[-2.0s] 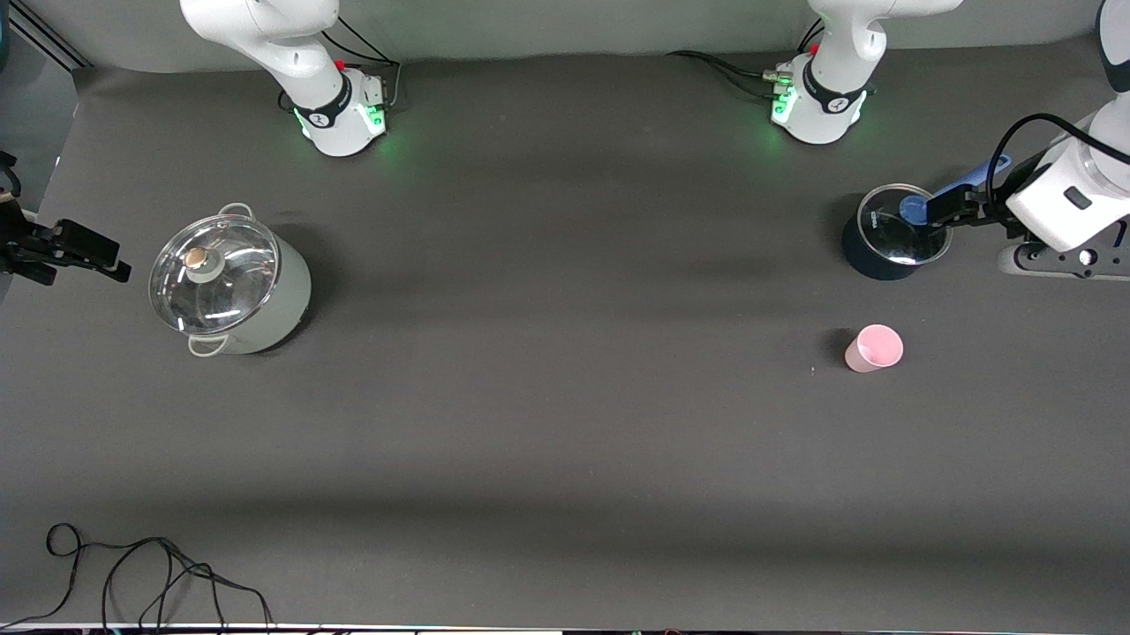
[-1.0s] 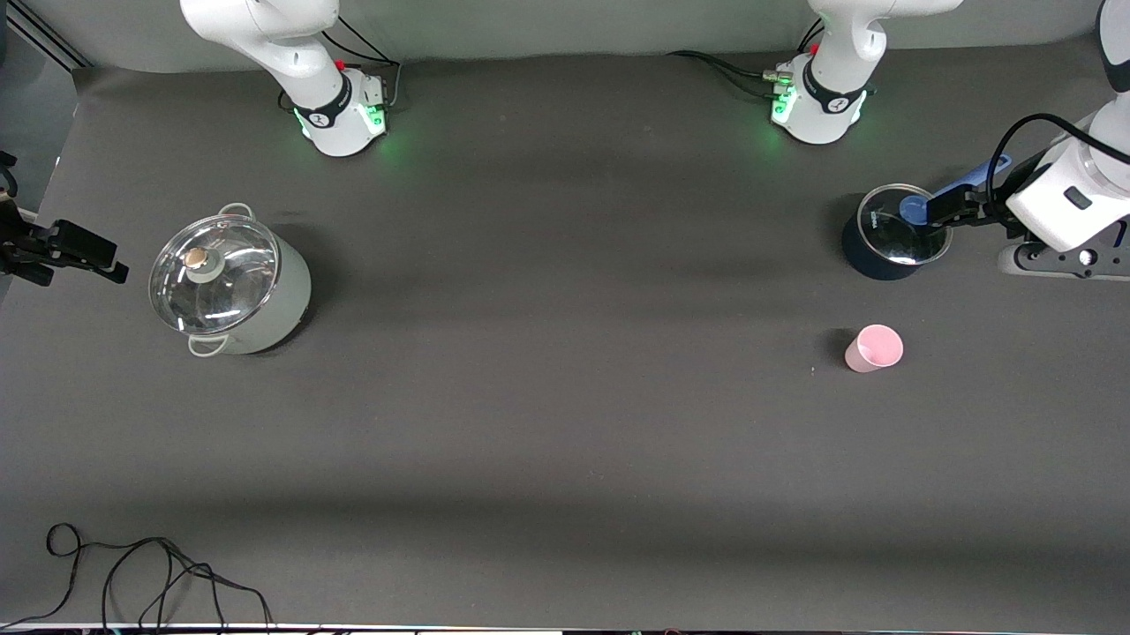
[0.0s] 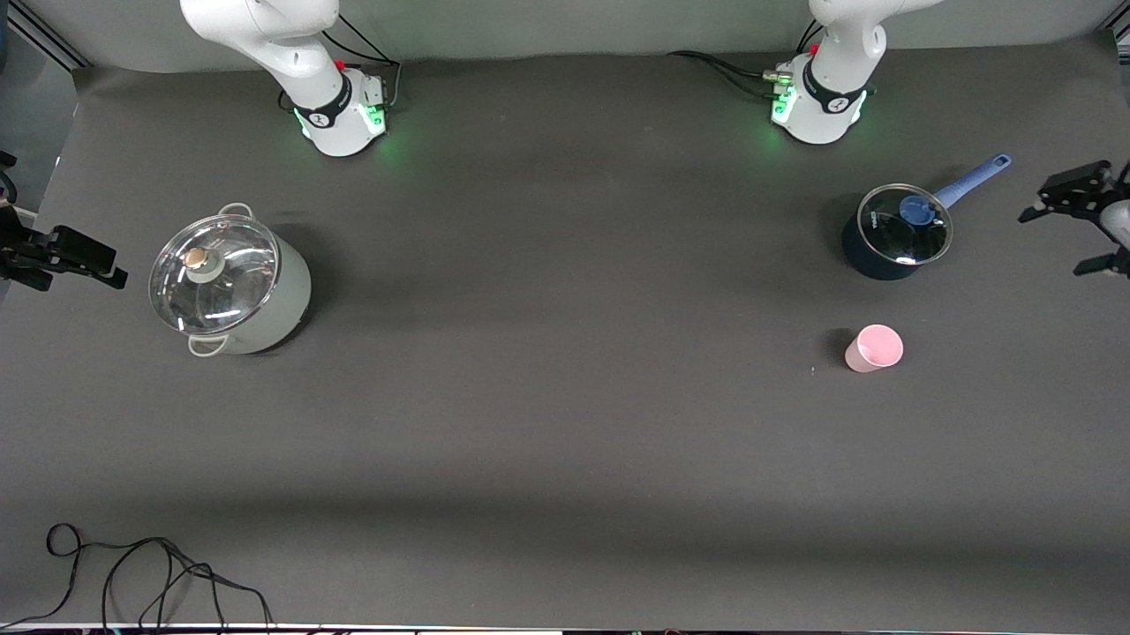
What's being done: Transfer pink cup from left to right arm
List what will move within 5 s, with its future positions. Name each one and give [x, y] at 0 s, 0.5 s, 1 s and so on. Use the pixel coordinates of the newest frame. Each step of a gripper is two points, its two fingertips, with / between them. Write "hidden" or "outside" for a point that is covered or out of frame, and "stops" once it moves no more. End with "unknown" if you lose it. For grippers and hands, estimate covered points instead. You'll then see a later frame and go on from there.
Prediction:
pink cup: [874, 347] [874, 347] [874, 347] [874, 347] [874, 347] [874, 347] [871, 351] [862, 357] [796, 375] [719, 395] [642, 414]
robot's left gripper: [1022, 219]/[1074, 267] [1065, 257]/[1095, 318] [1027, 312]/[1042, 366] [962, 336]/[975, 385] [904, 334]/[914, 378] [880, 336]/[887, 380] [860, 336]/[865, 378] [843, 343]/[845, 375] [805, 351]/[805, 384] [706, 376]/[707, 411] [621, 405]/[628, 443]

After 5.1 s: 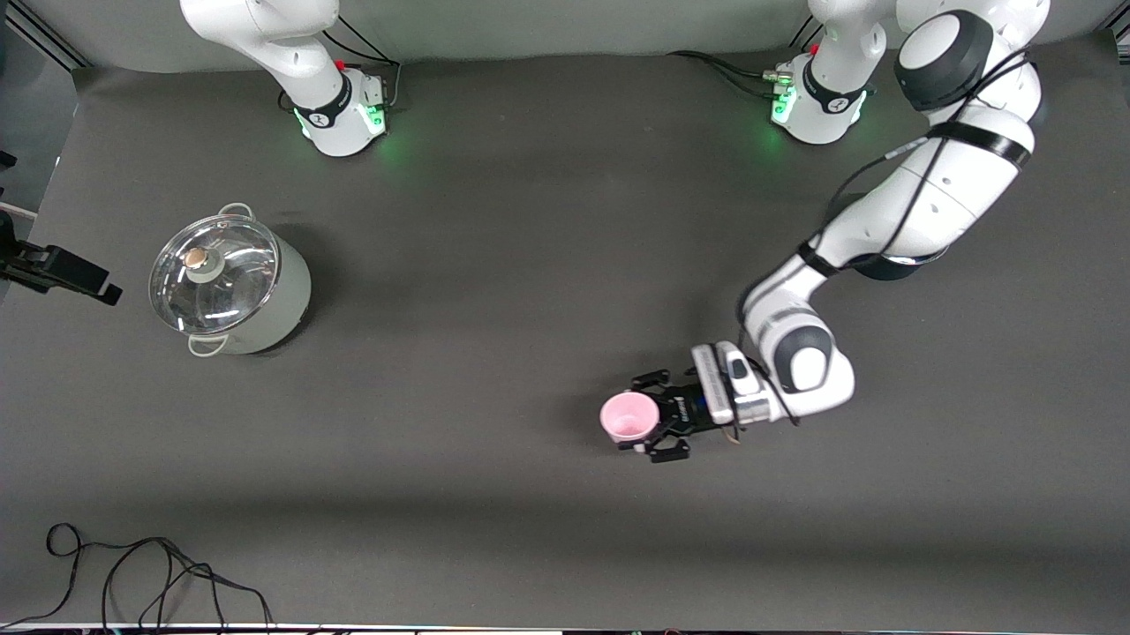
pink cup: [629, 418] [541, 393] [464, 368] [429, 340] [413, 321] [413, 321] [413, 321] [413, 321] [413, 319] [415, 319] [405, 343]
robot's left gripper: [608, 408]/[616, 446] [522, 385]/[532, 424] [440, 358]/[458, 399] [405, 332]/[425, 375] [391, 316]/[413, 358] [392, 317]/[414, 359] [392, 318]/[414, 359] [392, 318]/[414, 360] [391, 316]/[413, 358] [391, 318]/[414, 360] [404, 326]/[436, 382]
robot's right gripper: [52, 287]/[115, 298] [76, 233]/[109, 277] [183, 237]/[220, 282] [263, 261]/[304, 307] [319, 244]/[358, 291] [353, 266]/[392, 315] [365, 276]/[404, 324] [386, 285]/[411, 314] [406, 297]/[410, 301] [405, 299]/[407, 301] [390, 322]/[391, 324]

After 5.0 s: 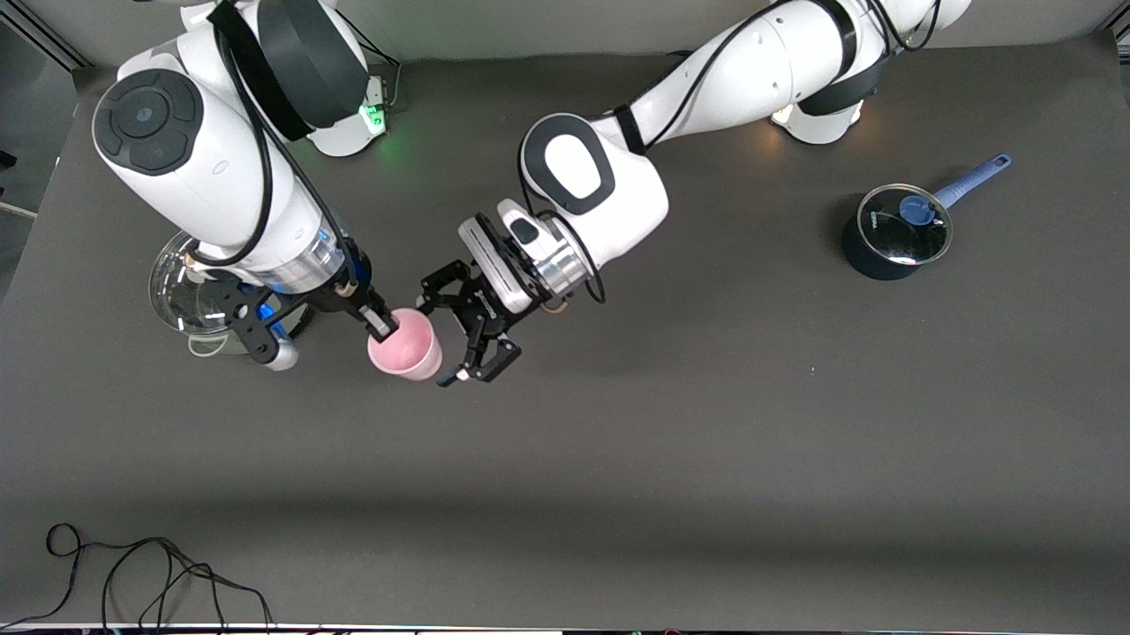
pink cup: [404, 344] [284, 409] [149, 429] [157, 436] [190, 442] [223, 449] [232, 451] stops
robot's left gripper: [405, 327]/[437, 384] [462, 370]/[493, 429] [582, 374]/[594, 438] [752, 346]/[748, 404] [883, 290]/[863, 345] [989, 260]/[970, 325] [1006, 228]/[1022, 300] [981, 206]/[1034, 259] [917, 205]/[989, 233] [908, 208]/[978, 236] [900, 207]/[970, 236]
robot's right gripper: [389, 324]/[390, 326] [283, 385]/[284, 388] [114, 417]/[116, 419] [82, 404]/[85, 403] [147, 440]/[150, 439] [194, 456]/[197, 455] [197, 457]/[215, 453] [140, 459]/[193, 447] [66, 387]/[130, 383] [74, 334]/[137, 332] [85, 314]/[147, 314]

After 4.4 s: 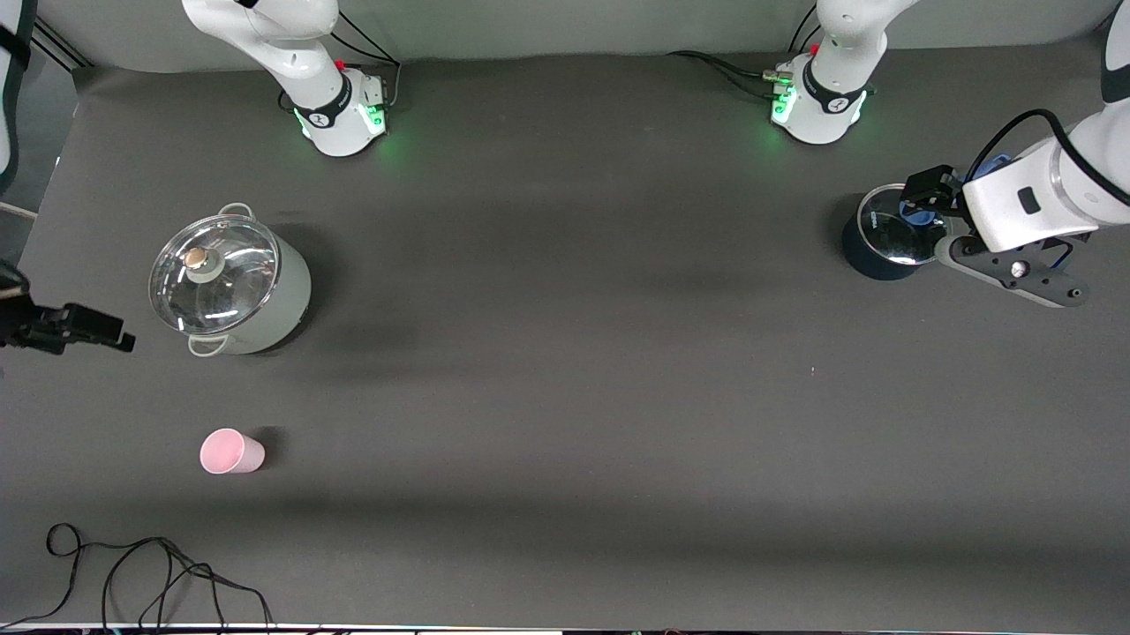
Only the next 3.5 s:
robot's left gripper: [909, 208]/[979, 237] [900, 207]/[970, 236] [899, 214]/[969, 242] [916, 230]/[992, 253] [939, 245]/[1019, 264] [932, 242]/[1010, 255] [935, 231]/[1011, 239] [935, 231]/[1010, 239]
robot's right gripper: [66, 347]/[130, 345] [86, 316]/[148, 316] [77, 303]/[141, 302] [78, 301]/[142, 301] [77, 298]/[141, 296] [78, 295]/[143, 292] [68, 296]/[136, 291] [66, 296]/[134, 291]

